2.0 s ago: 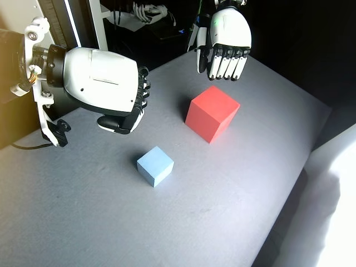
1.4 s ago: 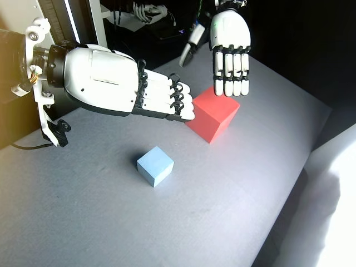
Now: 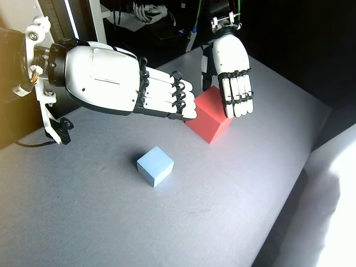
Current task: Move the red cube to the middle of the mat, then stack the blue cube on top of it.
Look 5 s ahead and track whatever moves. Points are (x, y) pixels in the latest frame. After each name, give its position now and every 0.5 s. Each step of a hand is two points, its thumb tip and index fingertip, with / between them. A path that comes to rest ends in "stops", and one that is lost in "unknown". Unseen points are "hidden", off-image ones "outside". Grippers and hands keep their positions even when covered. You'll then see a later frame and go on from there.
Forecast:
red cube: (212, 114) (214, 116) (215, 117) (216, 118) (217, 118) (218, 118) (218, 117) (218, 116) (212, 118) (197, 124) (196, 128)
left robot hand: (141, 73)/(191, 87) (142, 71)/(193, 85) (142, 71)/(193, 84) (142, 71)/(193, 84) (142, 71)/(193, 84) (143, 73)/(193, 92) (145, 81)/(193, 112) (147, 88)/(193, 132) (149, 94)/(193, 145) (150, 101)/(190, 152) (154, 110)/(191, 167)
right robot hand: (206, 90)/(230, 117) (209, 94)/(231, 122) (209, 98)/(231, 130) (210, 99)/(233, 131) (211, 100)/(234, 132) (212, 100)/(237, 132) (212, 98)/(240, 131) (211, 96)/(244, 129) (206, 98)/(239, 132) (192, 103)/(223, 140) (191, 108)/(220, 145)

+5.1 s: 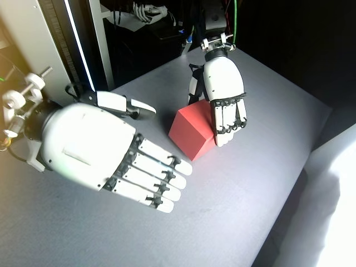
left robot hand: (155, 112)/(191, 171) (160, 121)/(187, 178) (164, 120)/(189, 175) (165, 120)/(190, 172) (162, 124)/(186, 174) (154, 133)/(182, 176) (147, 145)/(182, 177) (142, 153)/(176, 176) (140, 155)/(172, 176) (140, 155)/(169, 175) (141, 155)/(168, 174)
right robot hand: (191, 108)/(220, 145) (196, 111)/(225, 146) (193, 112)/(226, 148) (187, 114)/(224, 149) (183, 114)/(224, 148) (195, 106)/(238, 138) (214, 94)/(259, 121) (219, 82)/(256, 109) (214, 77)/(240, 102) (210, 72)/(228, 95) (206, 69)/(218, 92)

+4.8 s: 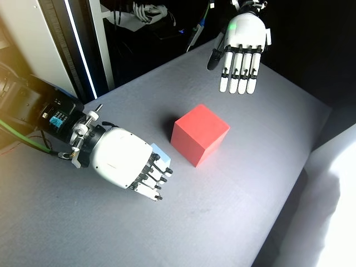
light blue cube: (152, 162) (154, 161) hidden hidden hidden hidden (210, 115) stops
left robot hand: (140, 155)/(168, 175) (144, 154)/(171, 173) (168, 150)/(196, 164) (189, 138)/(216, 145) (205, 122)/(231, 124) (206, 107)/(235, 105) (201, 108)/(233, 107) (200, 108)/(234, 107) (198, 107)/(235, 104) (196, 105)/(237, 102) (205, 108)/(249, 108)
right robot hand: (209, 69)/(222, 91) (204, 68)/(214, 92) (202, 68)/(212, 91) (200, 68)/(211, 92) (200, 68)/(210, 92) (202, 69)/(212, 92) (204, 69)/(215, 93) (204, 69)/(217, 93) stops

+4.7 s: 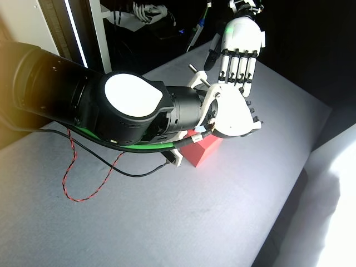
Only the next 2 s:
left robot hand: (196, 105)/(238, 101) (209, 110)/(253, 111) (223, 115)/(269, 121) (165, 126)/(202, 141) (106, 136)/(132, 160)
right robot hand: (206, 70)/(219, 95) (204, 70)/(219, 95) (202, 70)/(219, 95) (207, 71)/(218, 89) (211, 73)/(218, 83)

